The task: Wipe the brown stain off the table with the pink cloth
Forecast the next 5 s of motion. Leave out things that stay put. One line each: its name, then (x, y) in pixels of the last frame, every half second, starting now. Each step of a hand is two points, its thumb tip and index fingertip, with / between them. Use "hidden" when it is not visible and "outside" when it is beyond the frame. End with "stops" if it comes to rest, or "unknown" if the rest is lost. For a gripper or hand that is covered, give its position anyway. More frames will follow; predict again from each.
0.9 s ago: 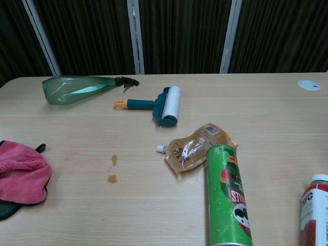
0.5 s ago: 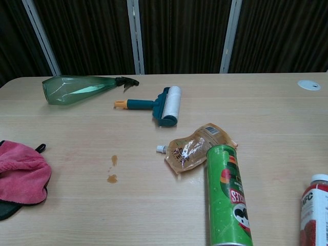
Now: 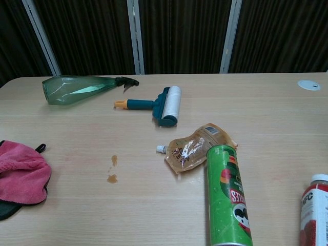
pink cloth with dark backing: (18, 176) (18, 176) (18, 176) (18, 176) (28, 175) (71, 137) (121, 161) (125, 173) (93, 156) (52, 135) (46, 143)
left robot hand: outside outside outside (0, 177)/(15, 153) (16, 172)/(18, 157) (62, 135)/(60, 121) (111, 159)/(111, 145) (117, 174)/(117, 160) (88, 156)/(87, 144) (48, 134)/(46, 122) (31, 128)/(41, 98)

